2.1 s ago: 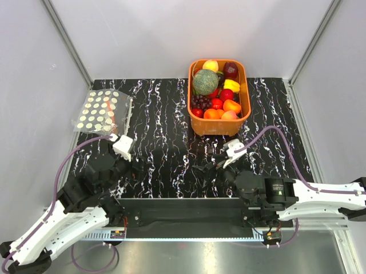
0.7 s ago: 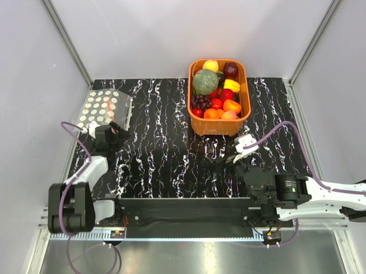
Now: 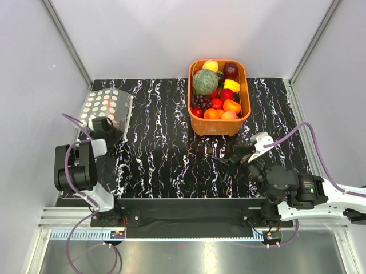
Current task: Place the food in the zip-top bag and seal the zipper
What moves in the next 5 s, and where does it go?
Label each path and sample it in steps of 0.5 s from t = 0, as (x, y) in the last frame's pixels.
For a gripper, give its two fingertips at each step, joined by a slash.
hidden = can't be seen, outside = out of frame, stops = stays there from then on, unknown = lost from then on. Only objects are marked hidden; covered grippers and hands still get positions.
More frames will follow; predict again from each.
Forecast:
clear zip-top bag with white dots: (106, 111) (97, 114) (116, 128) (142, 145) (146, 148) (147, 150) (148, 149) (151, 151) (159, 153) (165, 153) (168, 153)
robot's left gripper: (120, 134)/(121, 132) (117, 120)/(117, 120) (141, 129)/(141, 129) (152, 161)/(165, 158) (153, 150)/(170, 150) (162, 139)/(179, 141) (166, 142)/(174, 144) (168, 152)/(168, 152) (173, 155)/(173, 155) (176, 154)/(176, 154) (176, 153)/(176, 153)
robot's right gripper: (212, 157)/(232, 146) (201, 152)/(222, 141) (208, 126)/(230, 120) (207, 126)/(228, 122) (205, 135)/(224, 131) (209, 136)/(227, 133) (209, 137)/(227, 133) (203, 144)/(219, 140) (188, 152)/(197, 150) (183, 152)/(188, 152) (181, 151)/(186, 151)

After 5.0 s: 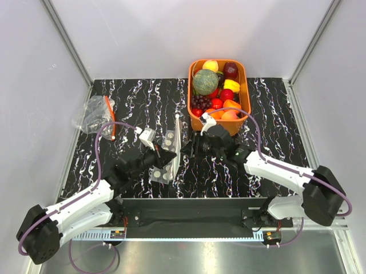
clear zip-top bag with white dots: (168, 153) (168, 154) (169, 155) (171, 159) (174, 156) (177, 154) (179, 152) (182, 153) (183, 155) (187, 153) (187, 150)
robot's left gripper: (176, 153)/(176, 153) (176, 153)/(176, 153) (177, 154)/(177, 154) (177, 154)/(177, 154) (176, 154)/(176, 154) (177, 155)/(177, 155) (178, 156)/(178, 156) (177, 156)/(177, 156) (175, 153)/(175, 153) (168, 135)/(181, 141) (182, 138)/(189, 142)
robot's right gripper: (181, 150)/(186, 150) (179, 148)/(184, 148) (177, 150)/(179, 149) (175, 149)/(181, 149) (178, 150)/(186, 148) (175, 152)/(183, 151) (176, 151)/(178, 150) (178, 151)/(179, 151) (187, 150)/(187, 150) (191, 146)/(191, 146) (189, 142)/(189, 142)

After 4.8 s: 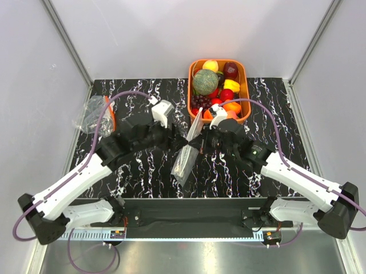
clear zip-top bag with white dots: (188, 150) (186, 150) (184, 148) (166, 143) (158, 145) (165, 156) (174, 163) (180, 166) (183, 167) (183, 166) (181, 163)
robot's left gripper: (176, 135)/(188, 141) (185, 138)/(187, 139) (181, 131)/(181, 131) (148, 119)/(148, 119) (139, 125)/(139, 125) (161, 140)/(161, 140) (172, 153)/(172, 153) (168, 152)/(186, 160) (157, 163)/(176, 168) (166, 164)/(166, 164) (156, 158)/(156, 158)
robot's right gripper: (190, 143)/(190, 143) (188, 143)/(188, 143) (192, 141)/(192, 141) (187, 141)/(187, 141) (162, 140)/(162, 140) (179, 157)/(179, 157) (193, 167)/(193, 167) (200, 168)/(200, 168) (203, 170)/(203, 170) (204, 170)/(204, 170) (208, 173)/(208, 173)

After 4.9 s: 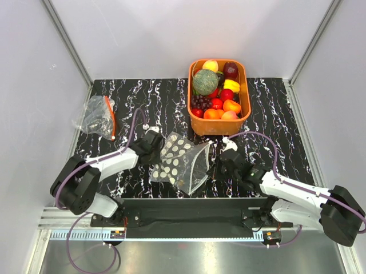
robot's left gripper: (157, 159)/(157, 159) (152, 156)/(161, 157) (164, 152)/(179, 157) (188, 167)/(200, 175) (189, 165)/(201, 172) (182, 169)/(194, 175) (186, 171)/(198, 177) (188, 167)/(198, 172) (188, 167)/(196, 171) (185, 166)/(186, 167) (180, 159)/(185, 161)
robot's right gripper: (208, 173)/(208, 173) (208, 173)/(208, 173) (204, 169)/(204, 169) (203, 167)/(203, 167) (202, 168)/(202, 168) (202, 166)/(202, 166) (199, 164)/(199, 164) (197, 162)/(197, 162) (197, 162)/(197, 162) (198, 162)/(198, 162) (200, 166)/(200, 166)

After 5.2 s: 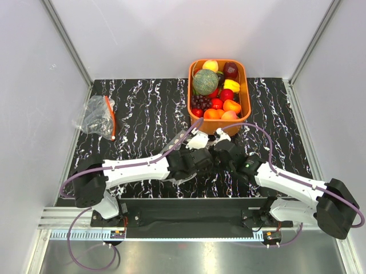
clear zip-top bag with white dots: (182, 157) (175, 153) (157, 137) (157, 144) (158, 144) (160, 144) (162, 144) stops
red apple: (226, 95) (226, 95) (226, 95) (226, 95) (226, 95) (226, 95) (226, 95) (226, 95) (223, 97) (212, 107) (188, 140)
robot's left gripper: (182, 156)/(189, 159) (182, 150)/(182, 150) (154, 137)/(154, 137) (154, 136)/(154, 136) (159, 135)/(159, 135) (162, 136)/(162, 136) (163, 135)/(163, 135) (163, 135)/(163, 135) (163, 136)/(163, 136) (164, 137)/(164, 137) (167, 138)/(167, 138)
robot's right gripper: (199, 166)/(199, 166) (201, 170)/(201, 170) (180, 157)/(180, 157) (178, 154)/(185, 153) (189, 140)/(199, 139) (210, 99)/(227, 101) (216, 94)/(233, 95) (221, 98)/(233, 98) (225, 91)/(237, 91) (205, 119)/(217, 116) (181, 144)/(190, 142)

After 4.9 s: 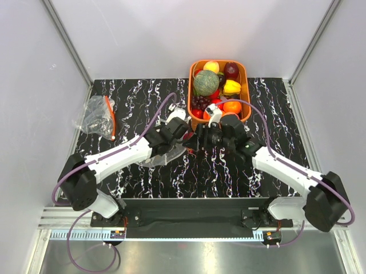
red apple: (189, 139) (181, 143) (169, 147) (166, 147) (165, 147) (165, 147) (165, 147) (165, 147) (165, 147) (165, 147) (168, 148)
orange bell pepper: (232, 107) (232, 107) (232, 107) (232, 107) (232, 107) (232, 107) (233, 106) (230, 100) (215, 106) (188, 143) (180, 143)
robot's right gripper: (184, 144)/(193, 142) (175, 143)/(184, 143) (172, 143)/(186, 143) (195, 114)/(211, 113) (217, 102)/(237, 102) (220, 103)/(238, 101) (226, 108)/(241, 106) (225, 100)/(241, 99) (211, 111)/(224, 108) (187, 149)/(197, 144) (177, 145)/(188, 143)

